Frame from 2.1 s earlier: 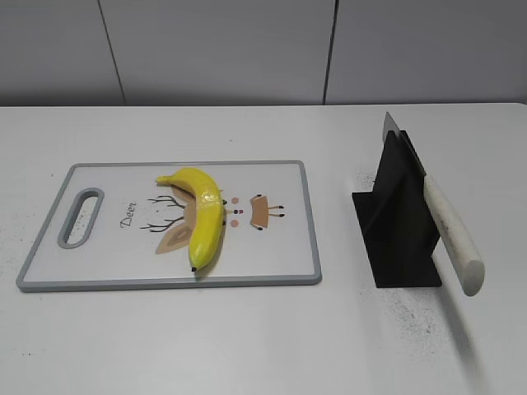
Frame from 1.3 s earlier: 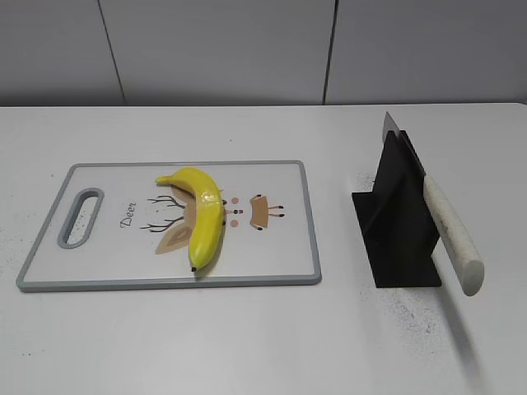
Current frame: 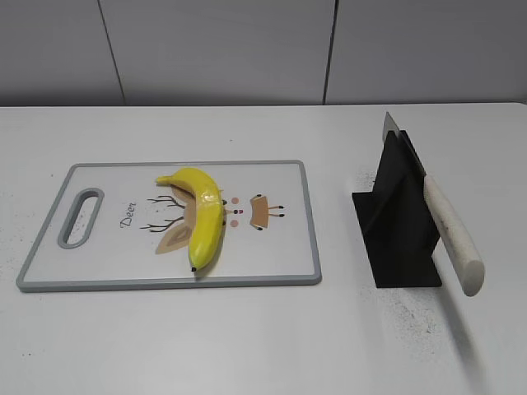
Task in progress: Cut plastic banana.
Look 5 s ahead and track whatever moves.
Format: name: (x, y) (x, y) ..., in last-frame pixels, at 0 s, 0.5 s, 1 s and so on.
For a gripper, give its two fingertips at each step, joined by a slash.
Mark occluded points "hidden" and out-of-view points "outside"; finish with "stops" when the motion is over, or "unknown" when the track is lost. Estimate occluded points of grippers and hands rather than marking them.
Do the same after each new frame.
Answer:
white-handled knife: (427, 196) (427, 196) (427, 196) (427, 196) (429, 196) (452, 130) (477, 52) (466, 7) (375, 33) (273, 72) (242, 81)
robot's left gripper: outside outside outside outside outside outside outside outside outside (39, 20)/(52, 67) (134, 74)/(137, 112)
robot's right gripper: outside (525, 209)/outside (438, 220)/(495, 215) (418, 258)/(454, 258) (428, 264)/(445, 265) (451, 209)/(469, 212) (513, 103)/outside outside (469, 78)/(474, 66) (352, 88)/(352, 77) (298, 92)/(296, 82)

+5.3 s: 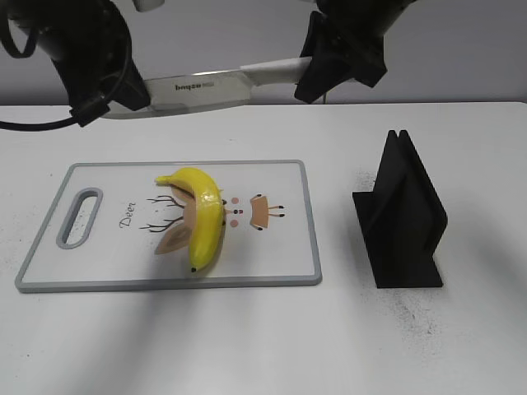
white-handled knife: (222, 87) (234, 137) (237, 141) (233, 110) (234, 82) (244, 64) (261, 47) (292, 33) (327, 24) (400, 64) (450, 88)
robot's left gripper: (144, 97)/(145, 104) (154, 121)/(154, 121) (176, 206)/(176, 207) (173, 197)/(173, 197) (143, 95)/(143, 95) (142, 64)/(149, 96) outside outside outside stops
robot's right gripper: (295, 98)/(293, 88) (294, 111)/(294, 102) (300, 208)/(301, 199) (300, 182)/(302, 173) (301, 74)/(304, 60) (304, 68)/(307, 54) (316, 62)/(318, 53) (314, 56)/(322, 51) (350, 50)/(362, 48) (423, 103)/(439, 101) (496, 137)/(514, 137)

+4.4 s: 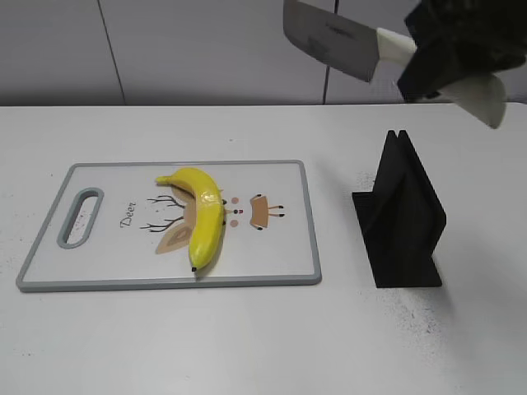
white-handled knife: (383, 58) (442, 77) (468, 118) (459, 135) (450, 151) (441, 167) (429, 182) (422, 188) stops
robot's right gripper: (400, 87)/(415, 85) (476, 130)/(494, 128) (500, 173)/(519, 174) (473, 184)/(491, 186) (463, 192)/(481, 193) (448, 197)/(464, 198) (434, 219)/(450, 220) (404, 231)/(463, 236) (448, 104)/(517, 101) outside outside

